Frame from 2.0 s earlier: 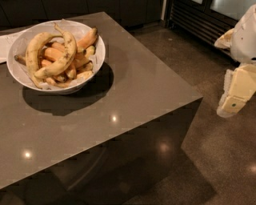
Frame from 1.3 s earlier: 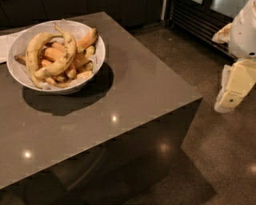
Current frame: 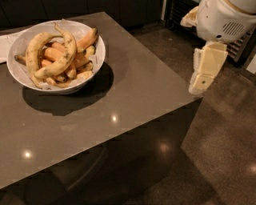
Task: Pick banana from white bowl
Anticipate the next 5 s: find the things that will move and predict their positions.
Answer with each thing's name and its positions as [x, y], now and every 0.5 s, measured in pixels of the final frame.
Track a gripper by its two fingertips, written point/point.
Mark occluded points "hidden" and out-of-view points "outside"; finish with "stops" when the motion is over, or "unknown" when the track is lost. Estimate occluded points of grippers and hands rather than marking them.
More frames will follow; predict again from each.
robot gripper: [194, 92]/[181, 24] [171, 74]/[155, 6] [162, 66]/[144, 0] [155, 63]/[134, 0] [138, 56]/[114, 0] [136, 54]/[107, 0] [131, 49]/[91, 0] [120, 44]/[75, 0] [115, 44]/[72, 0] [108, 43]/[68, 3] [98, 40]/[64, 11]

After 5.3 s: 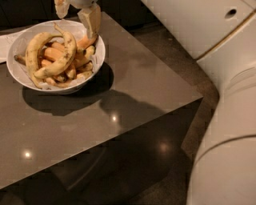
robot gripper: [91, 38]/[61, 17] [84, 41]/[57, 22] [78, 43]/[52, 26] [75, 49]/[50, 33] [72, 55]/[49, 39] [72, 58]/[50, 43] [74, 61]/[53, 46] [77, 62]/[56, 49] [78, 63]/[58, 50] stops

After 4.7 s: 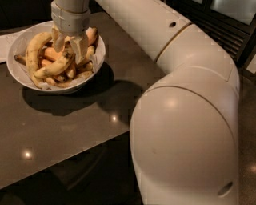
spotted yellow banana: [63, 58] [63, 58] [62, 58] [62, 57] [61, 53] [60, 49] [60, 48] [61, 47] [66, 49] [74, 52] [78, 52]
robot gripper: [78, 63]/[58, 51] [77, 63]/[59, 52] [74, 61]/[61, 54] [74, 61]/[61, 53] [74, 56]/[61, 48] [73, 53]/[61, 44] [72, 52]/[60, 43] [74, 52]/[62, 43] [79, 56]/[68, 44] [87, 60]/[76, 47] [91, 61]/[81, 48]

